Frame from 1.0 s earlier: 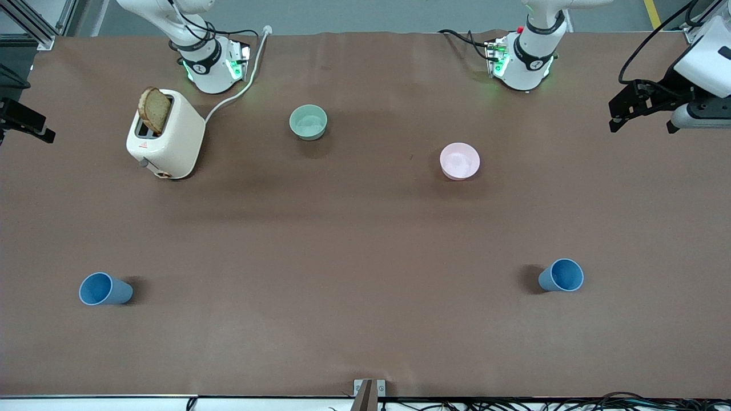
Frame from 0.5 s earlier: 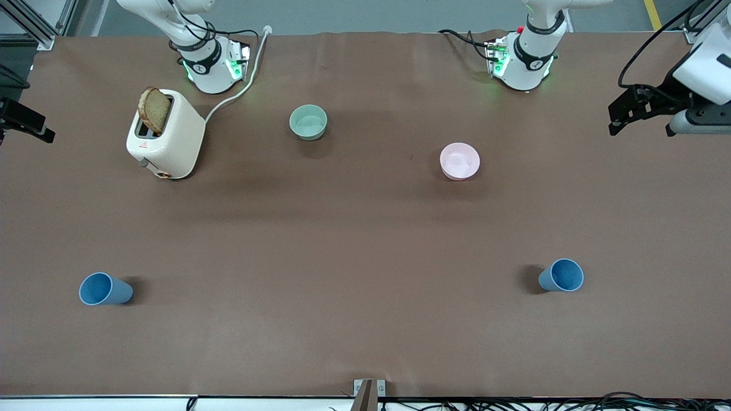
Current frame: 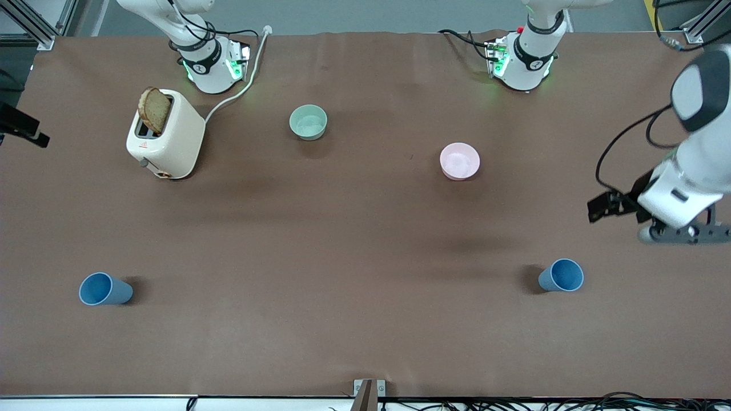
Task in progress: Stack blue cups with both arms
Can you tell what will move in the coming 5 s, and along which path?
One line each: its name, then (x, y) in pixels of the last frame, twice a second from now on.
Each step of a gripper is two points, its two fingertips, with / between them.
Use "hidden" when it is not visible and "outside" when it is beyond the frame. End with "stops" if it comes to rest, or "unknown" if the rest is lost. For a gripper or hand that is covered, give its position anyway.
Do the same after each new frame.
blue cup: (105, 289) (105, 289) (105, 289) (105, 289) (106, 289) (110, 293) (121, 280) (182, 252) (274, 216) (328, 208) (355, 209)
blue cup: (561, 275) (560, 275) (541, 273) (522, 272) (491, 264) (406, 231) (373, 218) (365, 214) stops
robot's left gripper: (593, 217)/(637, 217) (581, 265)/(618, 266) (571, 278)/(590, 278) (570, 281)/(572, 281) (504, 269)/(506, 269) (412, 229)/(414, 229) (377, 212)/(378, 211) (371, 216)/(384, 212) (417, 240)/(451, 226) (521, 231)/(563, 219) (593, 189)/(641, 183)
robot's right gripper: outside/(46, 143) (2, 213)/(44, 213) (33, 249)/(68, 248) (52, 274)/(84, 272) (70, 292)/(93, 289) (91, 297)/(94, 296) (94, 284)/(96, 284) (149, 256)/(151, 256) (257, 216)/(259, 216) (317, 208)/(319, 208) (342, 210)/(343, 210)

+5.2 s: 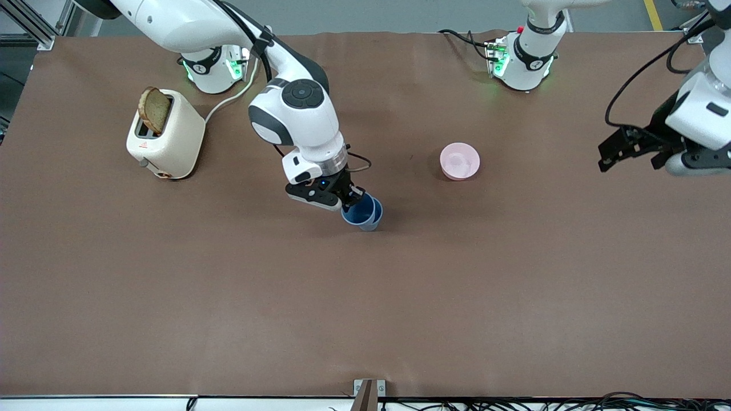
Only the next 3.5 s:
robot's left gripper: (602, 170)/(651, 167) (594, 134)/(641, 133) (596, 128)/(645, 128) (603, 129)/(652, 130) stops
robot's right gripper: (344, 209)/(345, 209) (351, 203)/(353, 203) (350, 204)/(351, 205) (336, 206)/(358, 211) (260, 199)/(297, 210) (118, 190)/(160, 200) (31, 147)/(73, 160) outside/(30, 132)

